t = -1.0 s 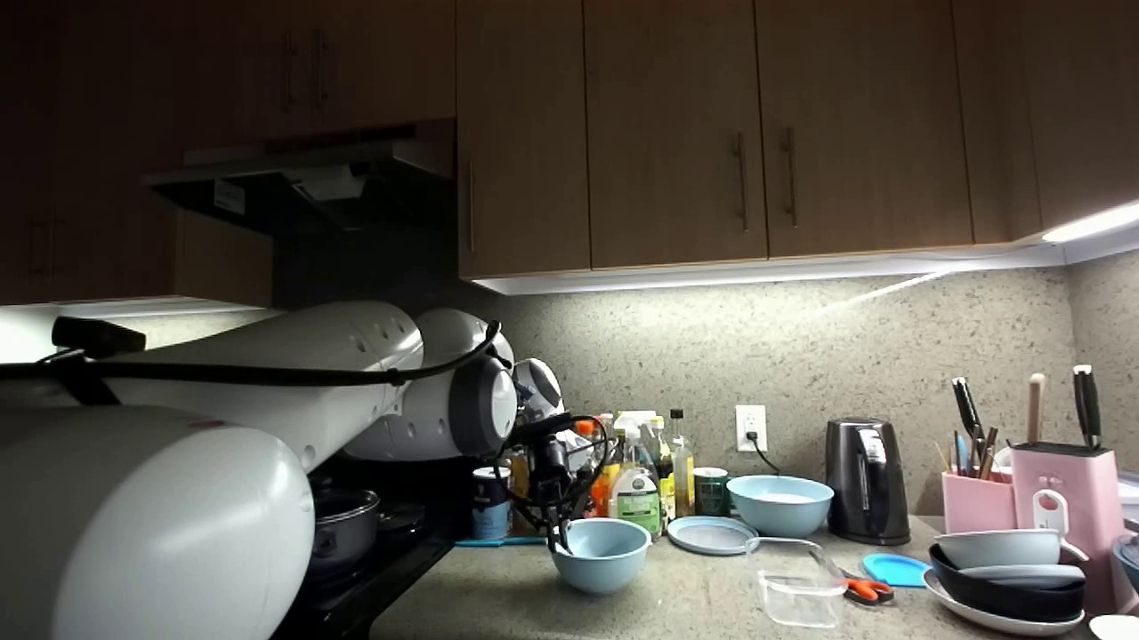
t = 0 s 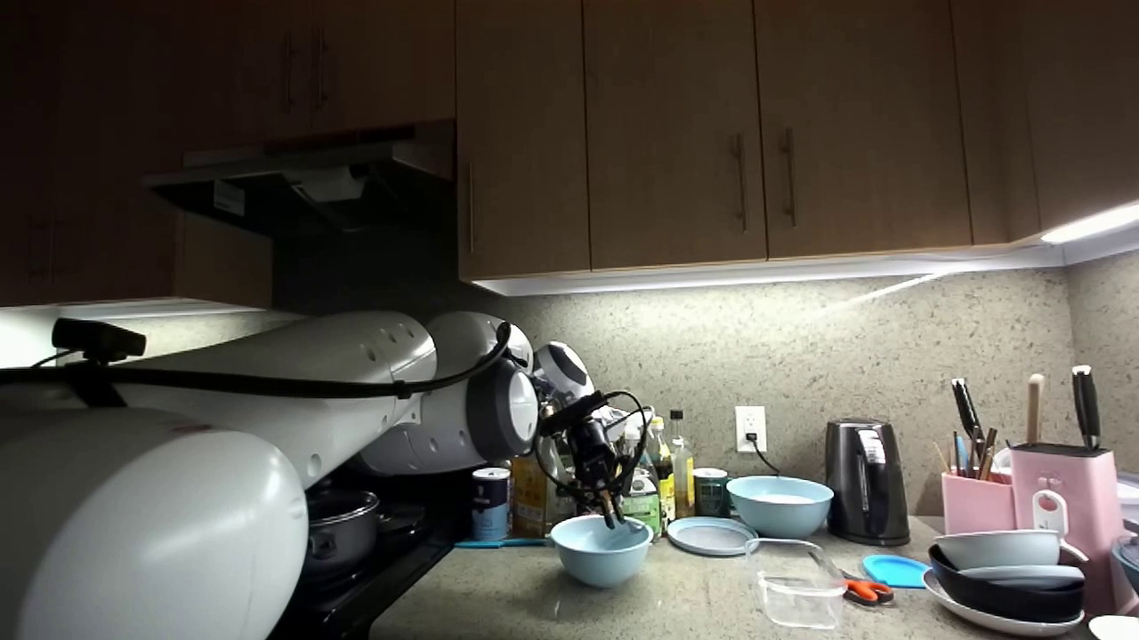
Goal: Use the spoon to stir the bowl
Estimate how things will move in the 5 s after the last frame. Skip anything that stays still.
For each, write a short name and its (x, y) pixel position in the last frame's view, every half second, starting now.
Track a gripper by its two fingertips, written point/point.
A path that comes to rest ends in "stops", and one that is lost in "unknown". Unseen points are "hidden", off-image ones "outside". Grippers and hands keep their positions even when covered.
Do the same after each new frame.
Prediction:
light-coloured spoon: (621, 524) (598, 530) (572, 537) (586, 539) (589, 539) (592, 539) (585, 538) (572, 537) (578, 532) (597, 525) (612, 527)
gripper: (621, 522)/(614, 526) (600, 527)/(592, 530) (572, 533)/(563, 535) (591, 540)/(582, 541) (605, 535)/(596, 537) (616, 542)/(607, 544) (591, 555)/(582, 557) (581, 546)/(573, 549) (588, 536)/(580, 539) (599, 516)/(592, 519) (629, 526)/(621, 528)

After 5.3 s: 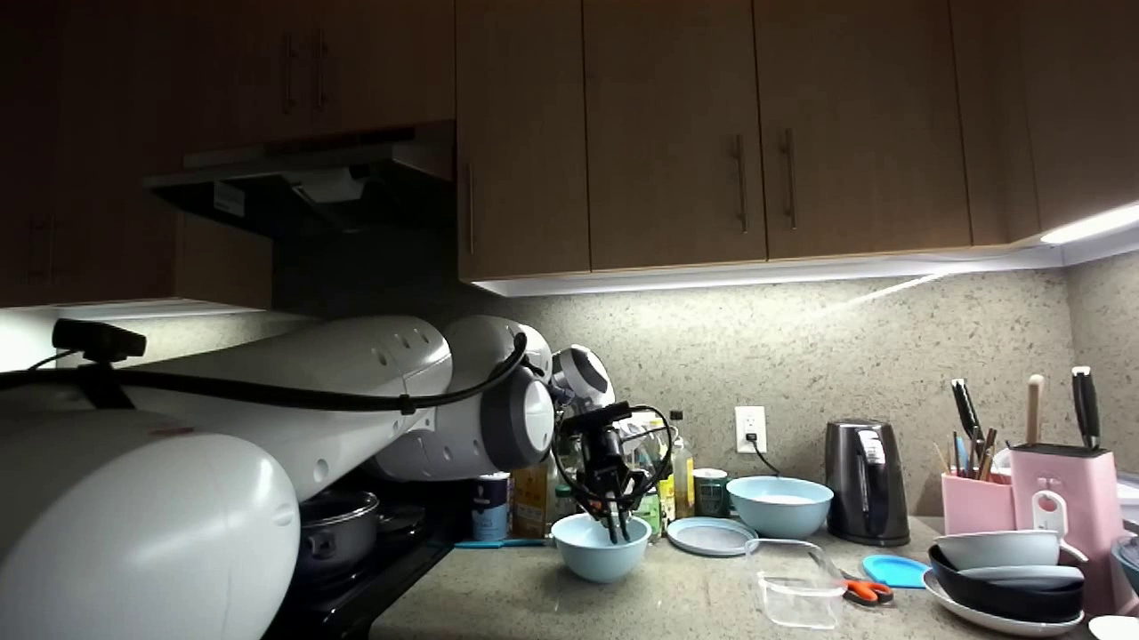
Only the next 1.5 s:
light-coloured spoon: (616, 530) (595, 534) stops
gripper: (626, 537)/(618, 540) (603, 553)/(594, 555) (601, 549)/(578, 554) (608, 534)/(561, 545)

